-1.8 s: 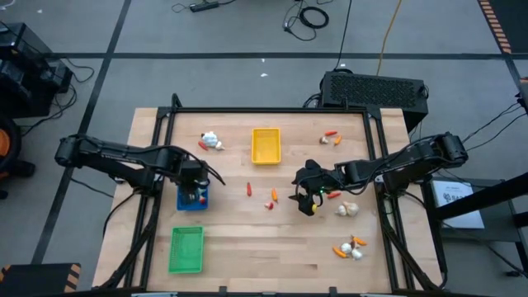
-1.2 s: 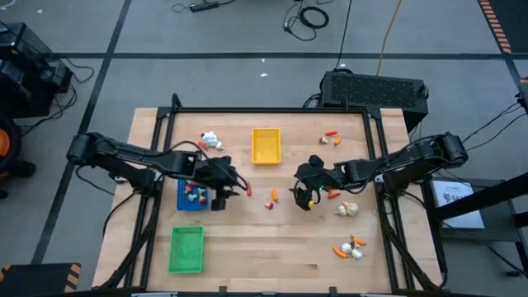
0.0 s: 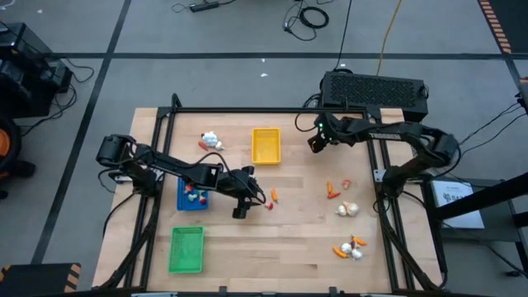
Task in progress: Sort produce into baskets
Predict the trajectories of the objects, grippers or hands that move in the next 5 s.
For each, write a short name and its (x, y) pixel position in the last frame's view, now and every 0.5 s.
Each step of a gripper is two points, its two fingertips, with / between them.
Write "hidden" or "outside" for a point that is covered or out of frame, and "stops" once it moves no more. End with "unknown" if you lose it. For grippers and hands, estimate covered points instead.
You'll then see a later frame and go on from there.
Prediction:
robot's left gripper: (263, 192)/(261, 204) (262, 190)/(260, 203) (265, 185)/(263, 198) (278, 180)/(276, 193) (283, 185)/(280, 198) (285, 185)/(282, 198) (289, 185)/(286, 198) (288, 189)/(287, 194) (276, 197)/(274, 202) (220, 186)/(220, 191) (198, 184)/(198, 189)
robot's right gripper: (319, 139)/(329, 134) (317, 144)/(325, 139) (310, 144)/(312, 143) (288, 172)/(288, 170) (284, 189)/(283, 186) (284, 193)/(283, 190) (283, 192)/(282, 189) (283, 193)/(282, 189) (283, 185)/(282, 177) (281, 183)/(281, 173) (280, 189)/(280, 178)

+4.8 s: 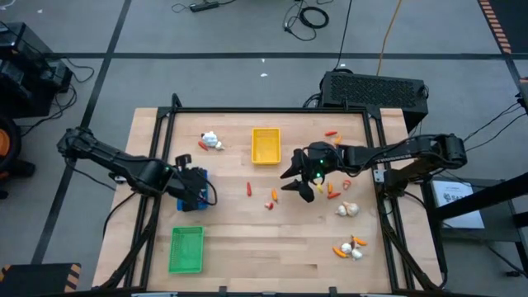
robot's left gripper: (201, 181)/(202, 185) (195, 186)/(196, 190) (194, 184)/(196, 193) (234, 182)/(235, 194) (266, 196)/(266, 207) (270, 202)/(269, 213) (271, 198)/(270, 214) (272, 199)/(272, 215) (272, 203)/(272, 212) (262, 195)/(262, 200) (215, 187)/(215, 192)

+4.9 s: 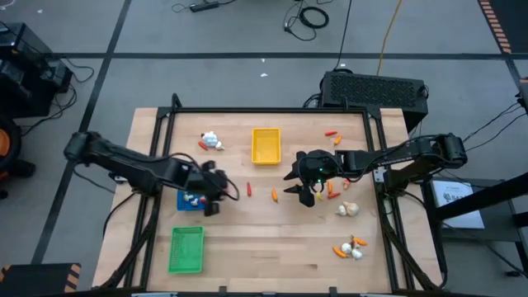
robot's left gripper: (224, 189)/(225, 194) (191, 183)/(193, 187) (191, 180)/(193, 186) (197, 177)/(198, 184) (225, 172)/(225, 181) (235, 175)/(234, 187) (244, 172)/(244, 186) (244, 172)/(244, 186) (244, 173)/(243, 187) (244, 175)/(244, 189) (247, 181)/(246, 195)
robot's right gripper: (284, 190)/(284, 180) (283, 190)/(283, 180) (284, 190)/(284, 180) (295, 193)/(297, 184) (325, 225)/(331, 219) (356, 244)/(366, 240) (352, 248)/(362, 243) (350, 247)/(358, 243) (351, 246)/(357, 244) (351, 249)/(358, 245) (347, 242)/(350, 241)

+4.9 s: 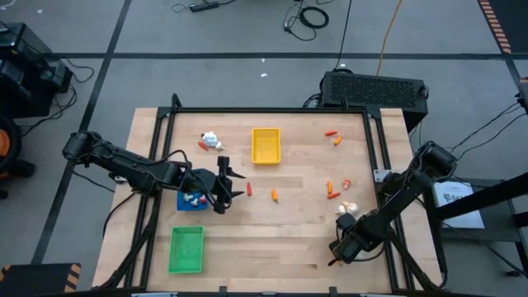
brown mushroom: hidden hidden (289, 213) (285, 211) (283, 208) (282, 207) (282, 207) (282, 204) (281, 201) (248, 186) hidden
robot's left gripper: (246, 178)/(245, 192) (266, 193)/(263, 208) (282, 207)/(278, 221) (286, 204)/(282, 217) (286, 204)/(282, 218) (286, 203)/(283, 214) (286, 204)/(284, 212) (286, 203)/(284, 212) (284, 200)/(283, 205) (234, 177)/(234, 182) (196, 178)/(197, 183)
robot's right gripper: (351, 245)/(354, 243) (308, 219)/(309, 216) (287, 213)/(287, 209) (283, 214)/(283, 210) (281, 210)/(282, 206) (281, 209)/(281, 206) (281, 211)/(281, 203) (281, 217)/(282, 203) (284, 217)/(284, 203) (292, 213)/(293, 200) (299, 208)/(301, 196)

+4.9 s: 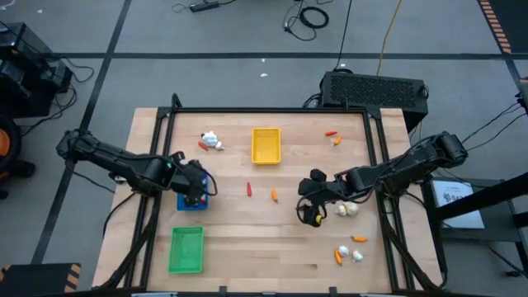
pink mushroom: hidden hidden hidden hidden hidden hidden hidden (314, 175) (296, 165) (291, 163) (291, 163)
robot's left gripper: (196, 176)/(198, 181) (193, 182)/(196, 190) (198, 183)/(200, 192) (225, 179)/(225, 189) (229, 175)/(229, 185) (234, 173)/(234, 183) (241, 171)/(241, 181) (271, 181)/(270, 192) (286, 174)/(288, 185) (286, 167)/(290, 178) (286, 162)/(290, 173)
robot's right gripper: (297, 209)/(299, 196) (302, 208)/(305, 195) (311, 201)/(316, 190) (343, 183)/(355, 177) (342, 186)/(353, 181) (342, 188)/(352, 182) (344, 184)/(348, 182) (313, 177)/(316, 175) (293, 164)/(294, 163) (288, 163)/(289, 161) (288, 162)/(289, 161)

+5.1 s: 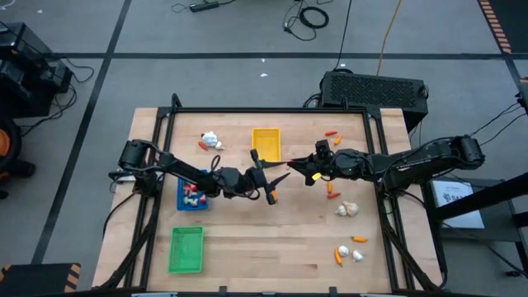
pink mushroom: (290, 163) (290, 163) (290, 163) (290, 174) (290, 200) (293, 214) hidden (314, 232) (314, 231) (302, 226) (287, 222)
robot's left gripper: (286, 162)/(290, 173) (287, 163)/(290, 171) (288, 167)/(288, 168) (286, 167)/(286, 167) (252, 173)/(252, 173) (235, 197)/(235, 199) (224, 191)/(224, 201) (223, 186)/(223, 196) (222, 187)/(223, 196) (233, 195)/(232, 205) (265, 218)/(262, 226)
robot's right gripper: (288, 162)/(289, 161) (288, 162)/(289, 161) (288, 162)/(290, 161) (287, 166)/(291, 159) (290, 179)/(294, 168) (296, 226)/(293, 212) (300, 223)/(299, 211) (308, 239)/(307, 227) (314, 236)/(313, 224) (310, 232)/(310, 226) (282, 223)/(282, 218)

